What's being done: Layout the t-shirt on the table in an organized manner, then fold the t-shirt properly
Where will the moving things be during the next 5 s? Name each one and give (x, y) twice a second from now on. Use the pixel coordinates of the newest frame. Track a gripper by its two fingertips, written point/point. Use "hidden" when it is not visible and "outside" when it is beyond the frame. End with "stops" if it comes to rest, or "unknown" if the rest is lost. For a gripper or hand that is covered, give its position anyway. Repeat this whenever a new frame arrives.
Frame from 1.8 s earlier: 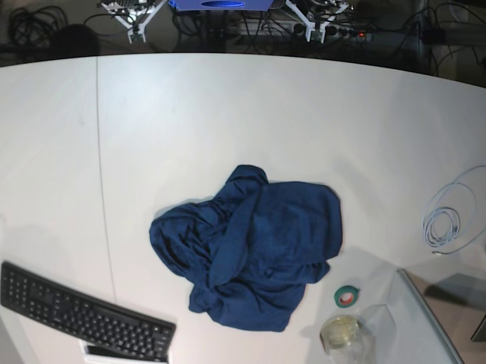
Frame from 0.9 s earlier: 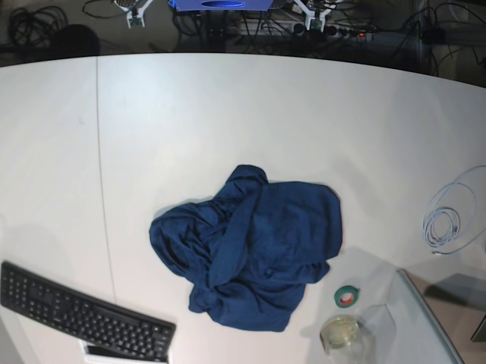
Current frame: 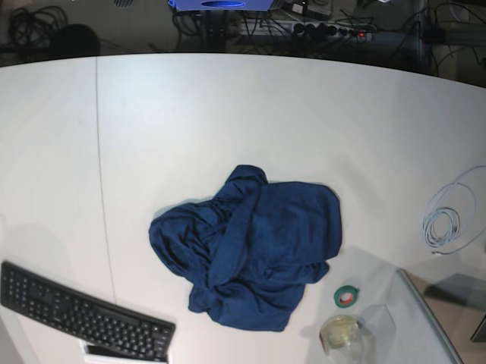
dark blue t-shirt: (251, 246) (251, 246) (251, 246) (251, 246) (251, 246) (251, 246) (246, 243) (236, 210) (223, 188) (211, 184) (198, 181)
robot's left gripper: (365, 5)/(364, 5) (402, 106)/(401, 106) (434, 155)/(408, 163) (430, 127)/(404, 134) (425, 121)/(399, 128) (426, 121)/(400, 128) (441, 123)/(416, 131) (388, 161)/(360, 165) (329, 146)/(329, 146) (368, 130)/(368, 130) (280, 161)/(279, 161)
robot's right gripper: outside (95, 125)/(94, 125) (184, 233)/(141, 238) (206, 279)/(168, 290) (200, 275)/(200, 275) (234, 241)/(195, 247) (211, 246)/(210, 246) (202, 99)/(201, 100) (155, 196)/(116, 196) (146, 191)/(145, 190) (57, 198)/(56, 197)

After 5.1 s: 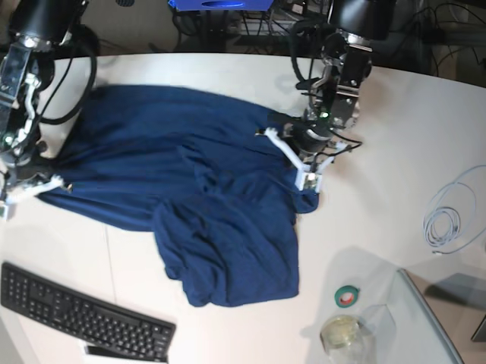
dark blue t-shirt: (196, 180) (195, 183) (192, 184) (196, 185) (201, 181) (200, 176) (198, 176) (200, 175) stops
robot's left gripper: (289, 160)/(289, 160) (287, 174)/(286, 174) (264, 253)/(264, 253) (290, 233)/(290, 233) (336, 213)/(336, 213) (392, 186)/(392, 186) (375, 176)/(343, 193) (352, 192)/(352, 192) (310, 233)/(310, 233) (316, 224)/(286, 231) (333, 225)/(324, 228)
robot's right gripper: (37, 197)/(36, 196) (54, 204)/(37, 196) (82, 149)/(57, 132) (61, 132)/(59, 130) (29, 162)/(23, 158) (114, 167)/(88, 168) (140, 158)/(113, 159) (135, 149)/(109, 150) (136, 144)/(111, 145) stops

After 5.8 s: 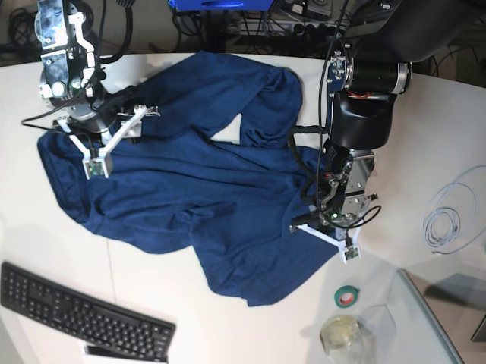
dark blue t-shirt: (202, 174) (205, 172) (218, 166) (226, 163) (227, 163) (229, 164) (230, 161) stops
robot's left gripper: (334, 223)/(330, 225) (347, 253)/(346, 254) (384, 185)/(383, 186) (386, 181)/(385, 182) (395, 191)/(394, 191) (381, 161)/(380, 162) (383, 142)/(382, 142) (408, 107)/(394, 123) (403, 121)/(391, 138) (400, 128)/(388, 145) (391, 131)/(386, 138)
robot's right gripper: (135, 145)/(110, 147) (86, 134)/(64, 126) (79, 119)/(63, 107) (108, 139)/(91, 129) (86, 141)/(85, 141) (73, 134)/(72, 134) (77, 130)/(77, 129) stops

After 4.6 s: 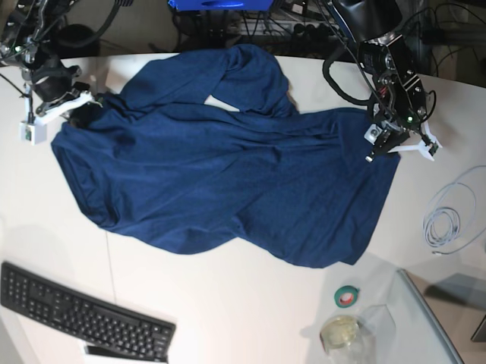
dark blue t-shirt: (230, 160) (230, 160) (228, 161) (218, 167) (207, 174) (191, 188) (164, 215) (152, 228) (163, 220) (174, 211) (180, 207)
robot's left gripper: (397, 127)/(384, 143) (391, 131)/(386, 138) (392, 137)/(392, 138) (428, 184)/(427, 185) (413, 186)/(413, 187) (399, 312)/(398, 313) outside (374, 268)/(373, 269) (387, 277)/(386, 278) outside (312, 334)/(311, 335)
robot's right gripper: (80, 130)/(79, 129) (80, 130)/(79, 130) (80, 133)/(79, 133) (59, 166)/(58, 165) (33, 170)/(32, 170) outside outside outside outside outside (101, 177)/(64, 169)

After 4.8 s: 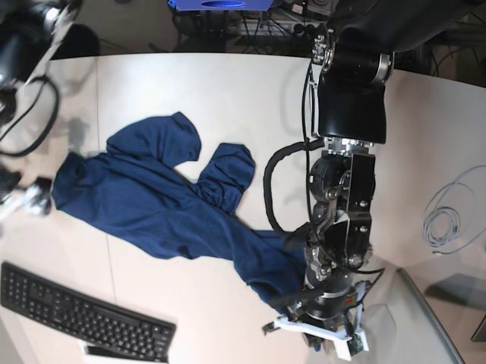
dark blue t-shirt: (181, 206) (178, 209) (175, 212) (172, 219) (169, 240) (185, 246) (188, 246) (188, 246) (187, 242) (183, 233) (182, 229)
robot's left gripper: (311, 340)/(310, 341) (310, 334)/(309, 334) (311, 335)/(310, 336) (316, 345)/(315, 345) outside (339, 352)/outside (345, 218)/(338, 219) (434, 139)/(433, 139) (434, 133)/(433, 133) (433, 144)/(433, 144) (316, 159)/(315, 160)
robot's right gripper: (50, 211)/(12, 200) (123, 156)/(88, 146) (104, 140)/(103, 140) (13, 247)/(12, 246) outside (27, 300)/outside (144, 190)/(101, 201) (220, 175)/(180, 187) (212, 146)/(210, 146) (177, 66)/(175, 67) (103, 144)/(68, 148)

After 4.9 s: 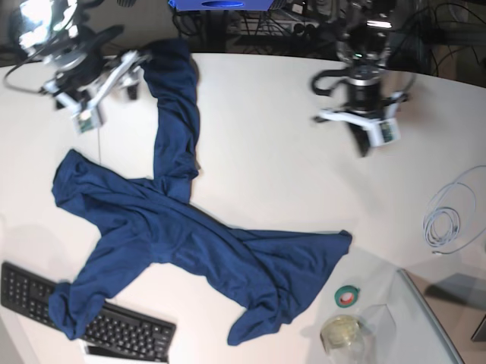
dark blue t-shirt: (182, 229) (182, 229) (181, 230) (178, 234) (167, 240) (164, 243) (162, 244) (158, 242) (153, 236) (150, 231) (150, 229)
robot's left gripper: (357, 153)/(356, 153) (200, 153)/(200, 153) (210, 144)/(209, 144) (226, 158)/(226, 158) (325, 157)/(325, 157) (354, 147)/(354, 147) (357, 151)/(356, 151) (407, 148)/(407, 148) (376, 165)/(375, 165) (353, 165)/(339, 166) (389, 157)/(365, 165)
robot's right gripper: (130, 109)/(95, 117) (72, 221)/(42, 225) (105, 205)/(79, 219) (76, 243)/(75, 244) (15, 284)/(12, 284) (92, 231)/(61, 241) (165, 194)/(134, 204) (138, 164)/(136, 165) (94, 149)/(92, 150) (36, 138)/(34, 138) (71, 140)/(49, 140)

